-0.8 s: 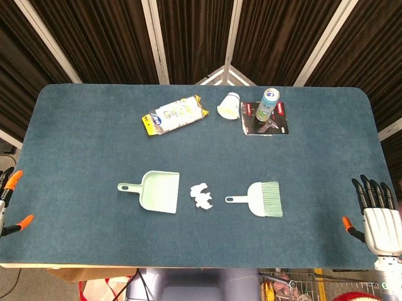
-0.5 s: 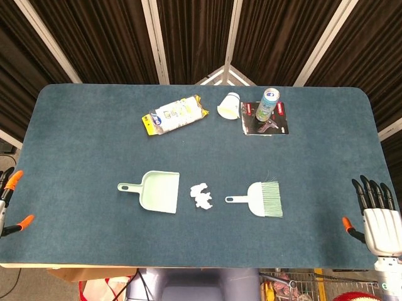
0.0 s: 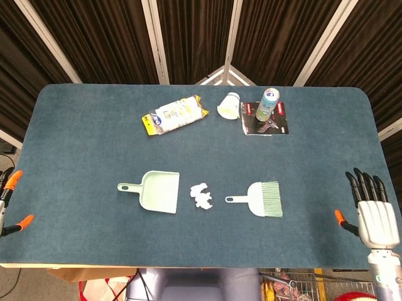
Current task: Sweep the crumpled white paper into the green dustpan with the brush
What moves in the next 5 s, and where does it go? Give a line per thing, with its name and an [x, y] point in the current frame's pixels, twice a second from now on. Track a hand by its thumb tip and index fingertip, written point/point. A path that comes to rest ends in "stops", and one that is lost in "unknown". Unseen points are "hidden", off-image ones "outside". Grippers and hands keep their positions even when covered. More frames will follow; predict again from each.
green hand brush: [260, 199] [260, 199] [260, 199] [260, 199] [260, 199] [261, 200] [258, 195] [253, 182] stops
left robot hand: [33, 216]/[21, 172] [34, 216]/[23, 171] [35, 215]/[25, 170] [35, 215]/[25, 170] [35, 215]/[25, 170] [35, 215]/[25, 170] [37, 214]/[30, 169] [48, 201]/[46, 156] [75, 179]/[79, 145] [104, 190]/[109, 161] [124, 197]/[129, 171]
right robot hand: [336, 211]/[347, 172] [299, 194]/[302, 168] [264, 190]/[262, 172] [245, 201]/[244, 185] [243, 207]/[241, 192] [242, 207]/[241, 195] [240, 199]/[241, 188] [239, 185]/[241, 174] [246, 181]/[247, 170] [248, 182]/[250, 171] [251, 182]/[253, 170]

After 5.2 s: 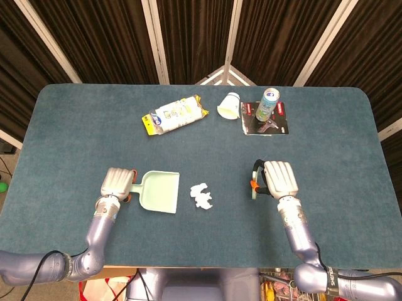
green dustpan: [155, 191] [161, 191] [167, 192] [173, 194] [179, 195] stops
crumpled white paper: [201, 196] [201, 196] [201, 196] [198, 197] [190, 200] [180, 201] stops
green hand brush: [255, 182] [254, 183] [245, 187] [230, 192] [208, 200] [187, 199] [224, 187] [234, 184] [269, 169] [316, 167] [281, 188]
left robot hand: [129, 198]/[134, 173] [139, 195]/[144, 172] [144, 195]/[149, 173] [150, 197]/[155, 175] [157, 198]/[163, 176] [160, 198]/[166, 176] [158, 199]/[164, 176] [153, 200]/[161, 165] [134, 187]/[139, 149] [94, 189]/[94, 149] [82, 198]/[79, 152]
right robot hand: [252, 182]/[254, 170] [250, 184]/[252, 173] [238, 190]/[240, 179] [224, 193]/[225, 182] [203, 199]/[204, 186] [187, 196]/[190, 184] [221, 186]/[224, 174] [232, 182]/[236, 171] [266, 172]/[269, 162] [310, 172]/[313, 161] [284, 198]/[287, 159]

